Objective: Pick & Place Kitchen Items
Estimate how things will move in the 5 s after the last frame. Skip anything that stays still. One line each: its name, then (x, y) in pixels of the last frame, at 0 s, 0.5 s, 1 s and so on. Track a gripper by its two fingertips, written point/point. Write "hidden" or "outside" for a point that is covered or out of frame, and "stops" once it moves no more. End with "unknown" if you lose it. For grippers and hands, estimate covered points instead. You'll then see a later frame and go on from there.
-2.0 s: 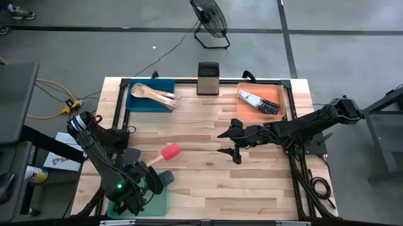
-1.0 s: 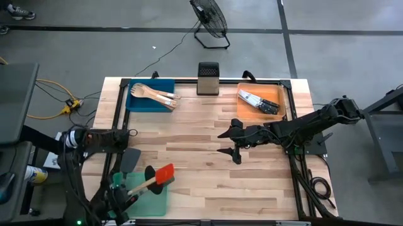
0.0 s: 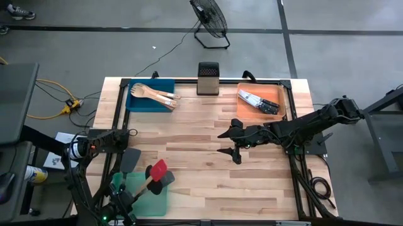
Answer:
red spatula with wooden handle: (150, 179) (150, 179) (150, 179) (150, 179) (150, 179) (150, 179) (150, 181) (152, 194) (153, 195) (151, 193) (150, 193)
robot's left gripper: (130, 195)/(133, 199) (128, 188)/(133, 197) (137, 170)/(144, 178) (141, 168)/(147, 175) (140, 179)/(141, 180) (136, 181)/(136, 181) (142, 184)/(142, 184) (143, 186)/(143, 186) (136, 171)/(136, 171) (131, 163)/(131, 163) (130, 164)/(130, 164)

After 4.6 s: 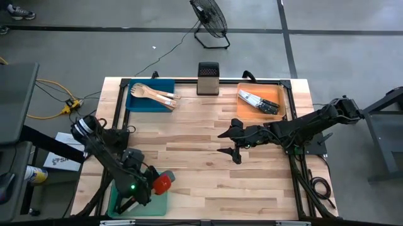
robot's left gripper: (131, 161)/(131, 161) (130, 164)/(130, 164) (132, 158)/(136, 161) (124, 158)/(135, 162) (129, 159)/(139, 164) (131, 161)/(141, 166) (131, 159)/(141, 165) (135, 154)/(139, 156) (136, 146)/(136, 146) (140, 144)/(140, 144) (145, 143)/(145, 145)

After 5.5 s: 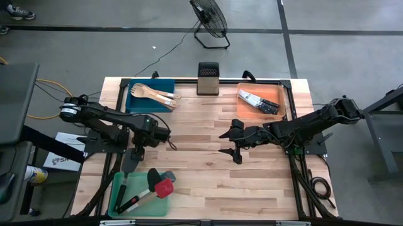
red spatula with wooden handle: (150, 196) (150, 196) (150, 196) (154, 201) (154, 205) stops
robot's left gripper: (138, 145)/(137, 153) (138, 147)/(136, 154) (139, 149)/(137, 156) (138, 152)/(137, 159) (138, 155)/(137, 159) (137, 157)/(137, 157) (135, 154)/(135, 154) (121, 154)/(121, 154) (117, 159)/(117, 159) (119, 164)/(119, 164) (124, 166)/(124, 166)

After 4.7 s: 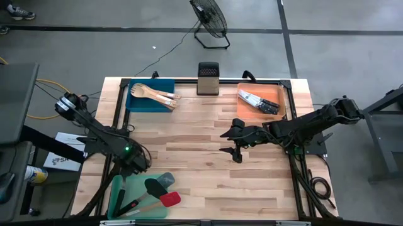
dark gray turner: (124, 183) (127, 184) (133, 185) (141, 186) stops
robot's left gripper: (121, 165)/(121, 165) (129, 168)/(129, 168) (133, 167)/(133, 167) (143, 171)/(143, 171) (145, 172)/(145, 172) (142, 158)/(142, 158) (159, 135)/(159, 135) (172, 121)/(172, 121) (169, 115)/(169, 115) (166, 115)/(166, 115) (163, 114)/(163, 114)
robot's right gripper: (219, 149)/(220, 137) (219, 149)/(220, 137) (219, 149)/(220, 137) (219, 149)/(220, 137) (219, 149)/(220, 137) (219, 149)/(220, 137) (220, 146)/(220, 134) (220, 139)/(220, 128) (231, 127)/(230, 118) (235, 127)/(234, 118) (241, 126)/(239, 117)

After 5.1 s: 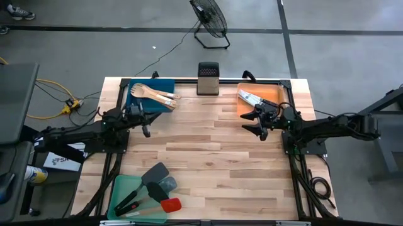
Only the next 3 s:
robot's left gripper: (162, 114)/(162, 114) (158, 111)/(158, 111) (155, 108)/(155, 108) (156, 109)/(156, 109) stops
robot's right gripper: (241, 125)/(240, 117) (244, 122)/(242, 114) (245, 118)/(247, 110) (252, 120)/(254, 111) (253, 124)/(254, 114) stops

